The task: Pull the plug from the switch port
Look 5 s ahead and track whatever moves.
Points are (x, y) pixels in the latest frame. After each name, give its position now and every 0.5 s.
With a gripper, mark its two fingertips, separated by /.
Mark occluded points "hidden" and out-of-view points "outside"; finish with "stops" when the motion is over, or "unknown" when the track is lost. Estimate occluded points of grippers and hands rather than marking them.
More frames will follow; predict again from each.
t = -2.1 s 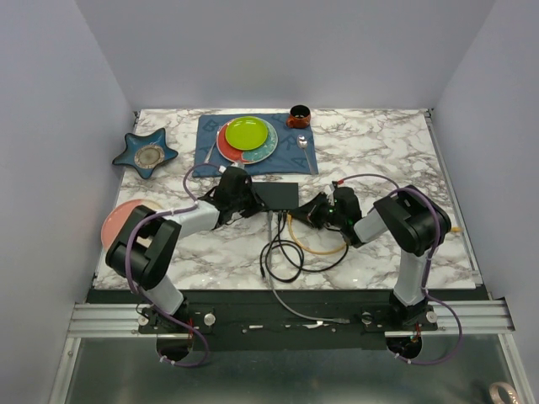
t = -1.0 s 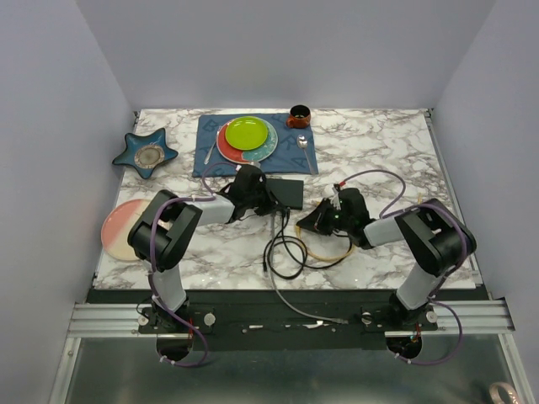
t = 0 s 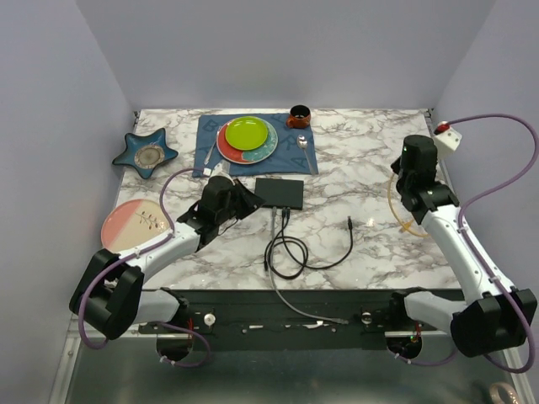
yellow cable: (417, 219) (408, 226) stops
robot's left gripper: (263, 201)/(264, 200) (251, 203)/(254, 202) (258, 186)/(260, 184) (269, 191)/(269, 190) (269, 194)/(269, 194) stops
robot's right gripper: (407, 157)/(407, 158) (379, 158)/(394, 171) (302, 204)/(305, 206) (288, 213)/(295, 218) (286, 209)/(291, 214) (289, 210)/(292, 214) (288, 207)/(290, 211) stops

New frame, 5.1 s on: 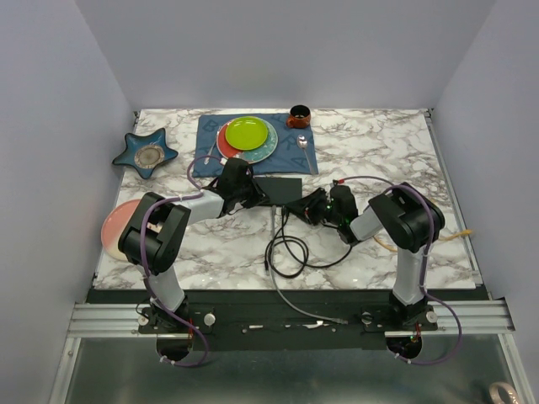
coiled black cable: (286, 251) (286, 251) (286, 251) (286, 251) (286, 251) (288, 253) (290, 256) (300, 243) (333, 214) (380, 204) (399, 206)
robot's left gripper: (268, 198)/(268, 198) (268, 198)/(268, 198) (268, 198)/(268, 198) (268, 198)/(268, 198) (268, 199)/(268, 199) (278, 206)/(278, 206) (285, 209)/(285, 209) (284, 201)/(284, 201) (276, 192)/(276, 192) (270, 200)/(270, 200) (264, 203)/(265, 202)
robot's right gripper: (288, 205)/(290, 209) (288, 206)/(290, 209) (288, 207)/(290, 209) (288, 206)/(290, 210) (289, 208)/(289, 209) (288, 209)/(289, 209) (289, 211)/(289, 212) (299, 216)/(299, 216) (346, 155)/(346, 155) (417, 144)/(417, 144) (415, 171)/(425, 185)

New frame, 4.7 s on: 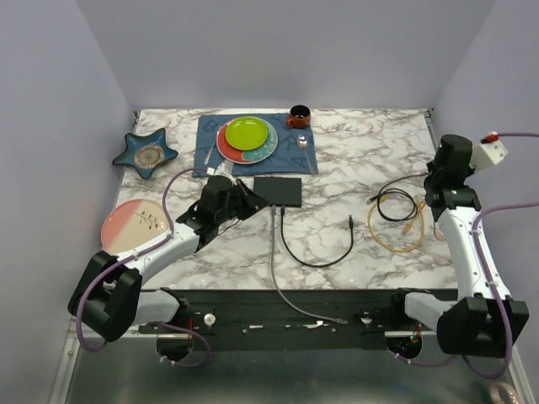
robot's left gripper: (268, 202)/(268, 202) (263, 202)/(264, 201) (263, 190)/(264, 189) (266, 194)/(266, 194) stops
robot's right gripper: (446, 162)/(447, 162) (380, 157)/(391, 169) (302, 203)/(309, 207) (284, 209)/(292, 214) (281, 205)/(287, 211) (281, 204)/(284, 208) (275, 208)/(280, 214) (278, 206)/(282, 212) (280, 204)/(282, 209) stops

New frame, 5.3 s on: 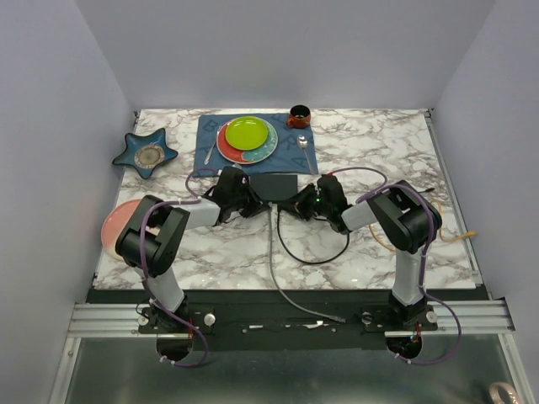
short black cable: (313, 237) (314, 237) (316, 239) (323, 235) (364, 213) (395, 220) (390, 225) stops
robot's left gripper: (269, 206)/(269, 206) (275, 203)/(275, 203) (277, 202)/(277, 202) (274, 192)/(274, 192) (262, 180)/(262, 179) (258, 196)/(259, 195) (249, 186)/(250, 185) (252, 187)/(253, 186) (255, 190)/(256, 189) stops
robot's right gripper: (280, 205)/(281, 206) (280, 206)/(281, 207) (281, 213)/(282, 214) (290, 209)/(291, 209) (363, 150)/(364, 150) (380, 168)/(392, 177) (308, 190)/(313, 192) (276, 208)/(282, 211) (267, 201)/(273, 205) stops

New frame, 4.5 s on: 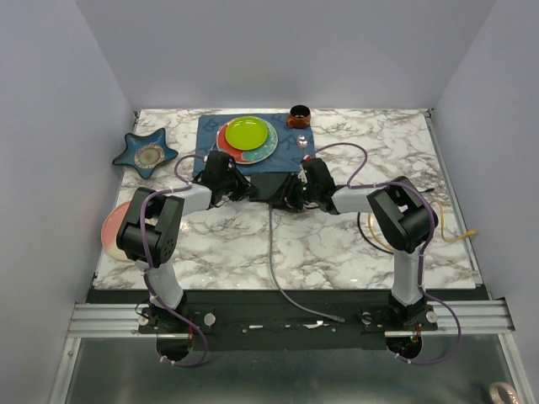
black network switch: (274, 188) (274, 187) (273, 186) (273, 185) (273, 184) (273, 184) (275, 186) (280, 194) (279, 204) stops
grey cable: (290, 277) (289, 276) (285, 275) (280, 274) (280, 274) (280, 274) (286, 275) (299, 282) (302, 289) stops
robot's left gripper: (256, 190)/(257, 189) (258, 191)/(259, 190) (259, 191)/(260, 190) (259, 191)/(260, 190) (252, 175)/(254, 174) (244, 187)/(245, 186) (248, 191)/(249, 190) (254, 204)/(255, 203) (244, 215)/(249, 212) (250, 223)/(257, 218) (266, 229)/(279, 217)
robot's right gripper: (267, 202)/(273, 207) (268, 204)/(274, 209) (269, 202)/(272, 206) (269, 200)/(272, 204) (289, 206)/(295, 209) (322, 186)/(322, 186) (305, 187)/(305, 187) (306, 199)/(306, 199) (309, 215)/(309, 215) (293, 203)/(293, 203) (282, 209)/(282, 209)

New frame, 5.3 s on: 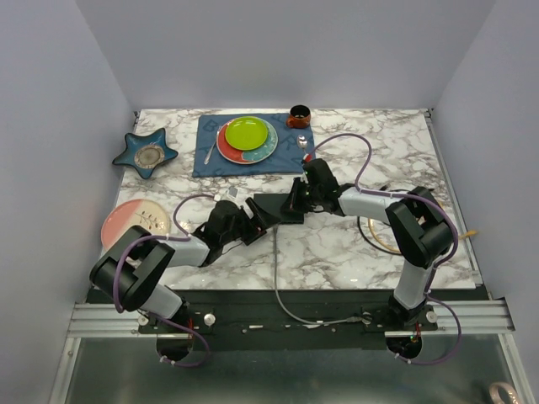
grey cable: (302, 291) (302, 291) (302, 291) (302, 291) (303, 291) (304, 291) (304, 291) (304, 294) (303, 303) (299, 285) (296, 275)
robot's left gripper: (266, 231)/(279, 220) (272, 231)/(277, 224) (271, 226)/(274, 221) (274, 225)/(277, 220) (276, 222)/(277, 221) (276, 222)/(276, 221) (276, 222)/(276, 222) (277, 223)/(277, 223) (278, 238)/(278, 238) (268, 207)/(268, 207) (267, 195)/(267, 195)
robot's right gripper: (282, 209)/(282, 209) (285, 207)/(285, 207) (285, 207)/(285, 207) (285, 207)/(285, 207) (285, 207)/(285, 207) (292, 212)/(292, 212) (291, 226)/(291, 226) (283, 223)/(283, 223) (280, 218)/(280, 218) (281, 207)/(290, 207) (281, 246)/(288, 244)

